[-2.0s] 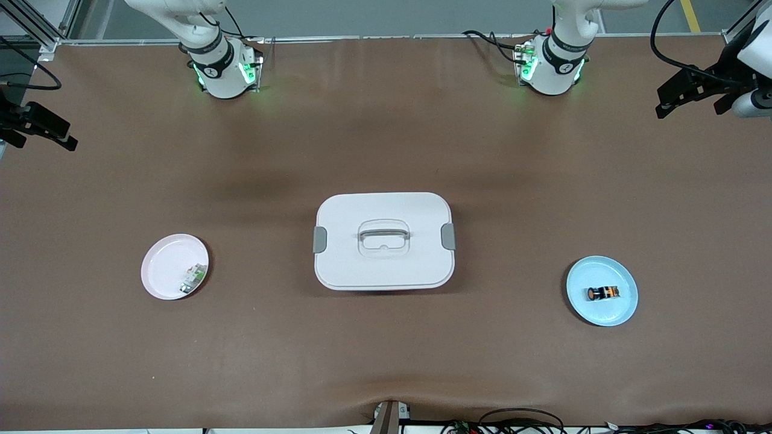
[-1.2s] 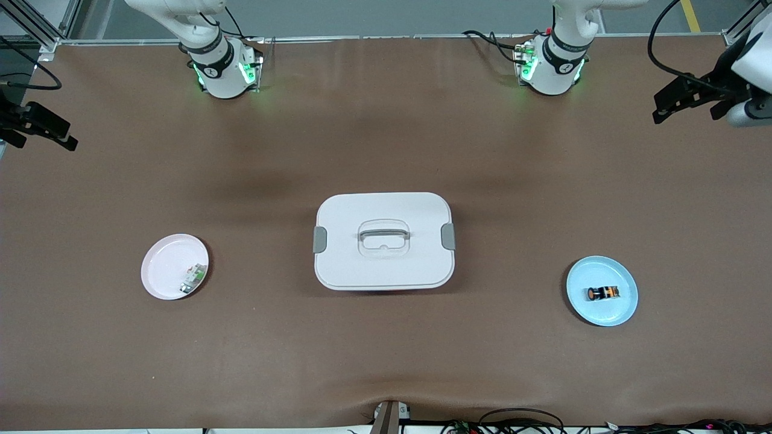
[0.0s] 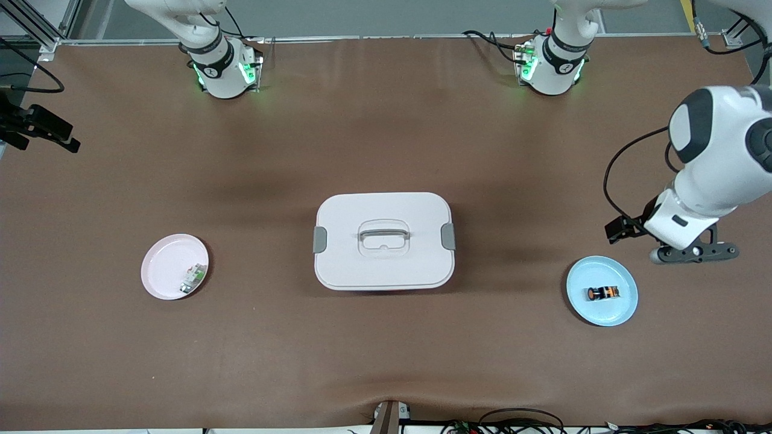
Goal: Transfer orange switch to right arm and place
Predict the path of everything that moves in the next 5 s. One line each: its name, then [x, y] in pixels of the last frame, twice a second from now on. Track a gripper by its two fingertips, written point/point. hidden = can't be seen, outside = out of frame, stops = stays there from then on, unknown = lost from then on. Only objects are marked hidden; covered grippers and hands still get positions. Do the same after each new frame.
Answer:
robot's left gripper: [612, 241]/[654, 238] [599, 277]/[636, 275] [598, 294]/[633, 291] [588, 303]/[622, 301] [588, 308]/[621, 306] [589, 306]/[622, 303] [589, 301]/[622, 298] [592, 299]/[625, 296] [593, 298]/[625, 295] [590, 295]/[623, 292] [589, 294]/[619, 291]

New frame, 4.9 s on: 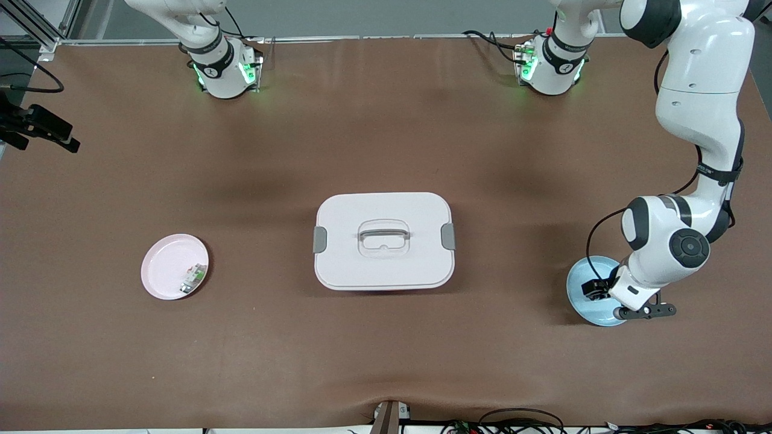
orange and black switch: [602, 292] [601, 290] [598, 279] [592, 261] [583, 237] [562, 217] [519, 198] [483, 182] [454, 172] [428, 163] [408, 166]
robot's left gripper: [589, 294]/[621, 291] [591, 295]/[615, 292] [587, 288]/[612, 286] [590, 266]/[617, 264] [576, 240]/[602, 239] [556, 216]/[581, 214] [510, 198]/[535, 192] [476, 184]/[500, 174] [447, 169]/[470, 160] [418, 169]/[439, 155] [397, 180]/[415, 158]
robot's right gripper: [28, 146]/[76, 148] [28, 146]/[76, 148] [22, 145]/[71, 148] [22, 145]/[70, 148] [42, 150]/[89, 152] [137, 135]/[177, 138] [189, 125]/[226, 125] [240, 124]/[272, 123] [294, 120]/[320, 121] [324, 118]/[347, 115] [354, 120]/[380, 117]

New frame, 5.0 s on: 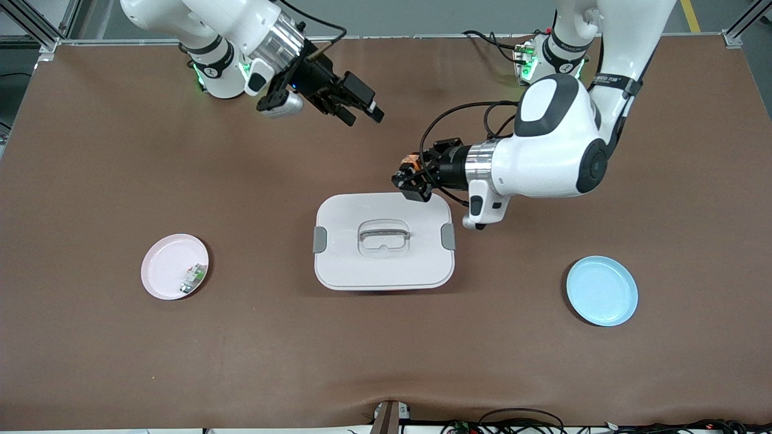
orange and black switch: [407, 166] [393, 160] [387, 156] [384, 154] [382, 153] [381, 153] [380, 153] [380, 153] [349, 157] [309, 162] [260, 170]
robot's left gripper: [396, 181]/[413, 158] [382, 175]/[397, 149] [376, 172]/[390, 146] [371, 173]/[385, 147] [369, 172]/[383, 146] [369, 172]/[383, 146] [369, 173]/[382, 147] [367, 177]/[384, 143] [368, 180]/[386, 145] [379, 190]/[397, 156] [403, 208]/[422, 174]
robot's right gripper: [354, 122]/[381, 118] [359, 141]/[385, 142] [359, 153]/[384, 157] [361, 158]/[386, 163] [366, 156]/[392, 160] [372, 158]/[391, 162] [377, 161]/[389, 163] [377, 161]/[389, 164] [377, 159]/[390, 161] [334, 154]/[349, 151] [252, 167]/[269, 159]

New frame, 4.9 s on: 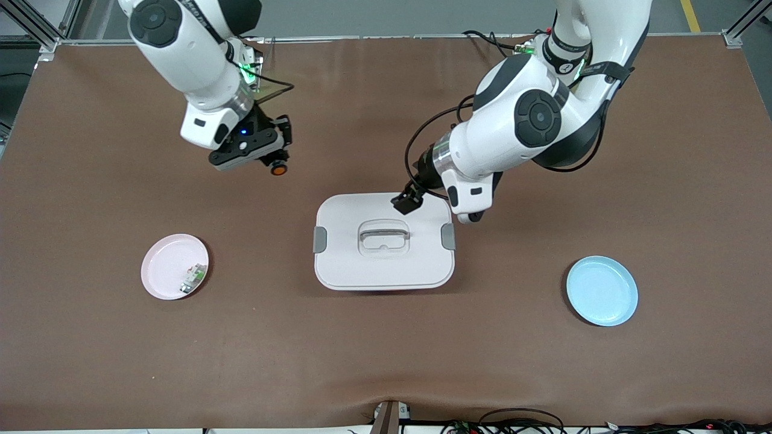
orange and black switch: [277, 165] [199, 189] [167, 215] [143, 243] [151, 256] [160, 261] [164, 267] [166, 274] stops
robot's left gripper: [396, 202]/[415, 169] [427, 224]/[449, 193] [465, 230]/[492, 204] [539, 221]/[574, 201] [589, 210]/[632, 195] [618, 192]/[667, 182] [640, 181]/[693, 174] [648, 163]/[700, 160] [640, 155]/[694, 153] [644, 144]/[698, 142] [660, 141]/[715, 140]
robot's right gripper: [268, 162]/[285, 155] [191, 191]/[206, 179] [139, 224]/[150, 209] [135, 251]/[142, 236] [144, 266]/[149, 251] [155, 270]/[159, 255] [156, 275]/[161, 261] [161, 282]/[165, 268] [161, 283]/[166, 268] [156, 288]/[166, 258] [149, 283]/[162, 251]

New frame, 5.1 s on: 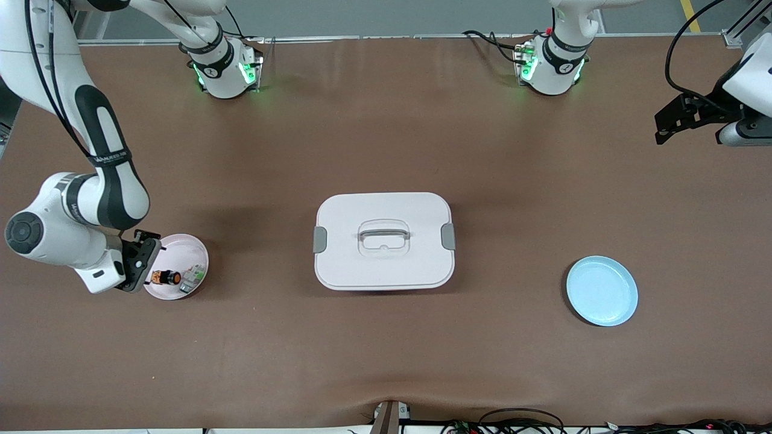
robot's right gripper: [146, 281]/[161, 249] [137, 272]/[165, 249] [118, 263]/[155, 260] [73, 232]/[115, 231] [54, 212]/[98, 211] [51, 190]/[96, 190] [26, 177]/[74, 179] [31, 169]/[78, 170] [29, 168]/[77, 169] [32, 170]/[79, 172] [37, 172]/[83, 174]

